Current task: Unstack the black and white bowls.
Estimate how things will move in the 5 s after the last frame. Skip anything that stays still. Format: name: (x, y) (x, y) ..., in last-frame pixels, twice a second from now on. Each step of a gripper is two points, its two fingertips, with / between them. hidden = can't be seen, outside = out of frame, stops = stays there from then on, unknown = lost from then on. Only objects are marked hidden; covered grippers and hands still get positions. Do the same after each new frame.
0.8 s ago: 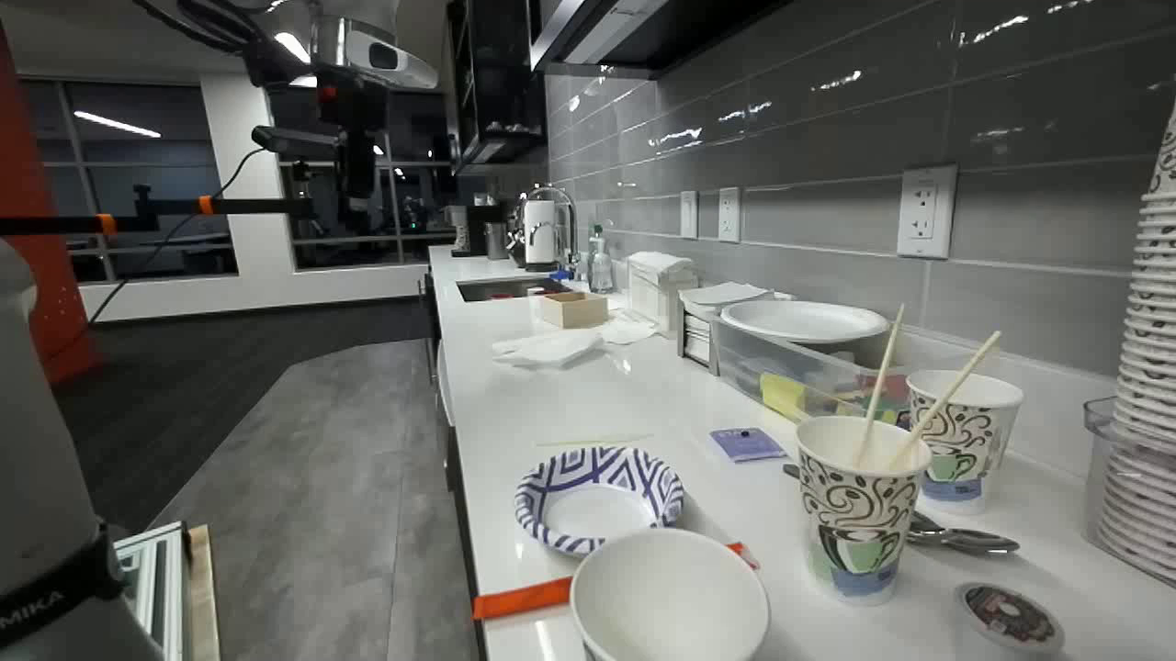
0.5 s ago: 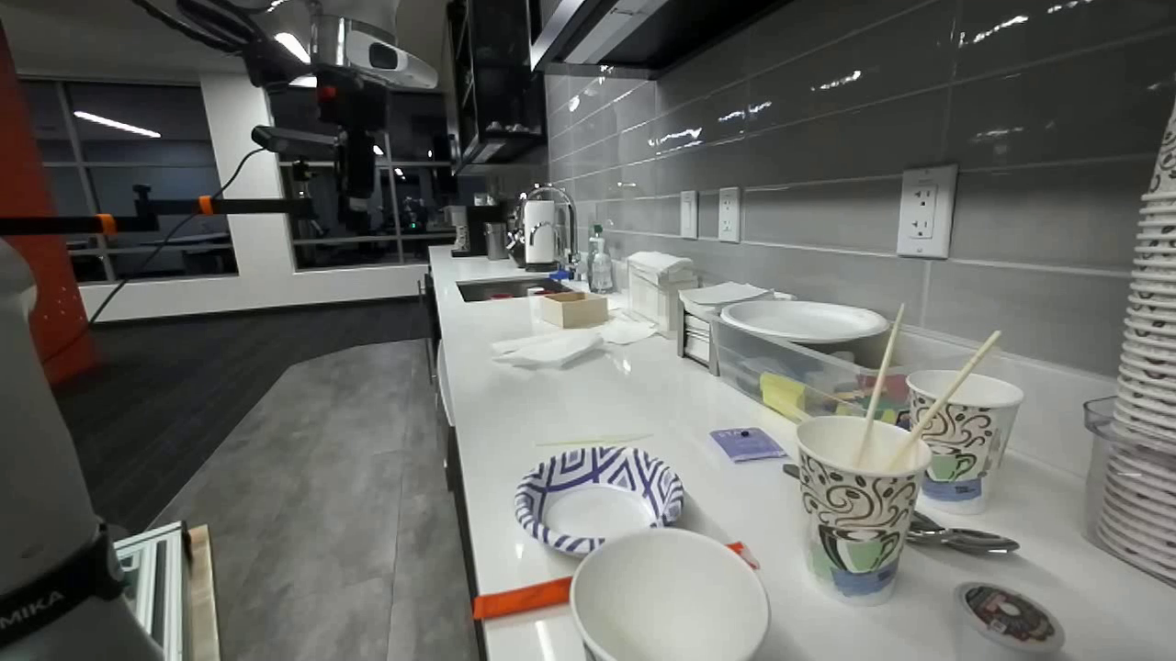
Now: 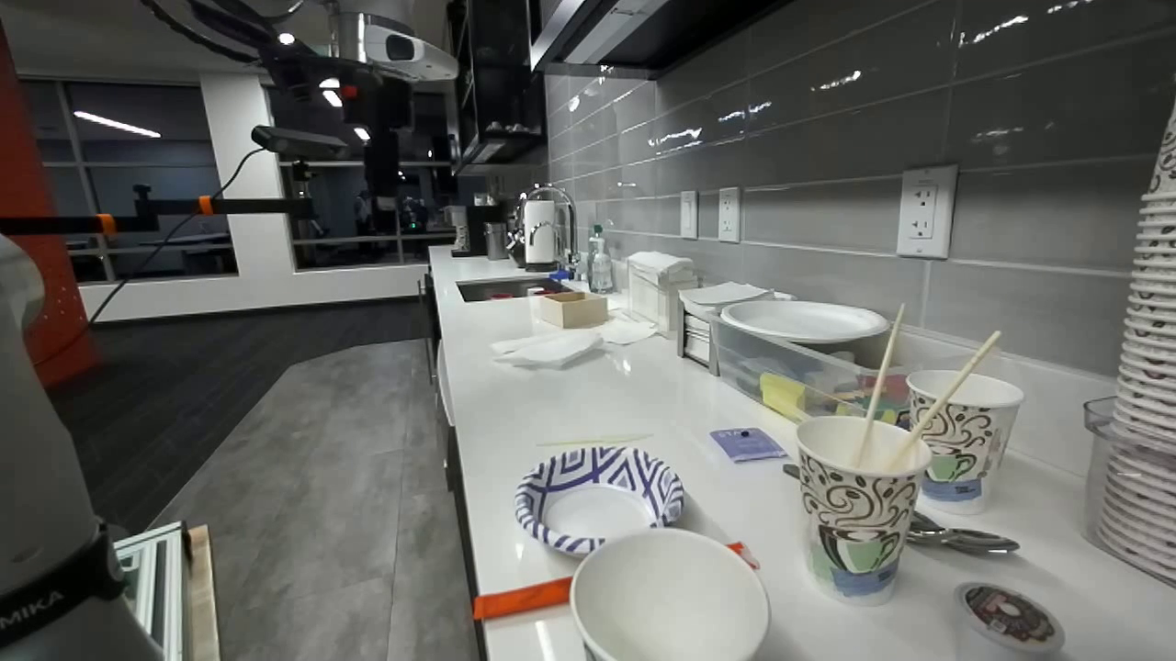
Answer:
gripper: (388, 232)/(382, 229) (505, 278)/(509, 269) (577, 368)/(583, 348) (592, 432)/(602, 408) (594, 463)/(601, 442) (596, 474)/(601, 455) (595, 467)/(601, 450) (596, 452)/(601, 437) (596, 455)/(601, 438) stops

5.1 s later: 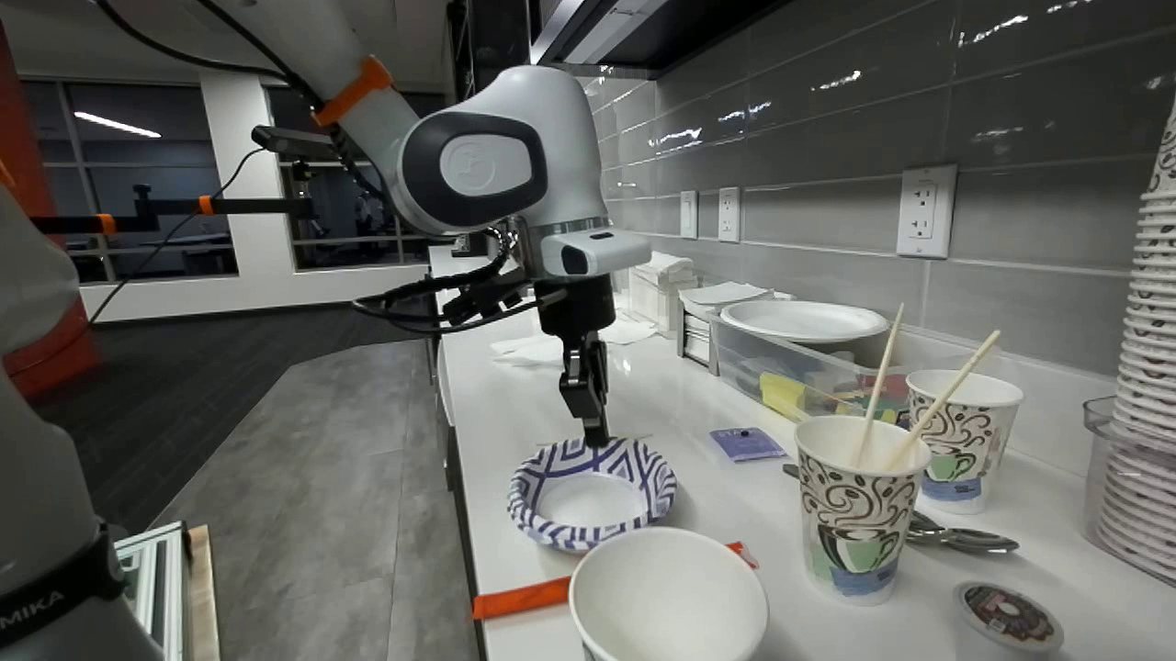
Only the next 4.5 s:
patterned paper bowl: (592, 490) (581, 461) (584, 411) (569, 344) (570, 319) (575, 316) (590, 340) (609, 367) stops
gripper: (598, 444)/(598, 442) (584, 403)/(584, 403) (579, 361)/(579, 361) (547, 312)/(547, 312) (538, 301)/(536, 302) (541, 300)/(540, 300) (551, 330)/(550, 331) (572, 345)/(566, 348) (548, 318)/(518, 325) (531, 267)/(498, 273)

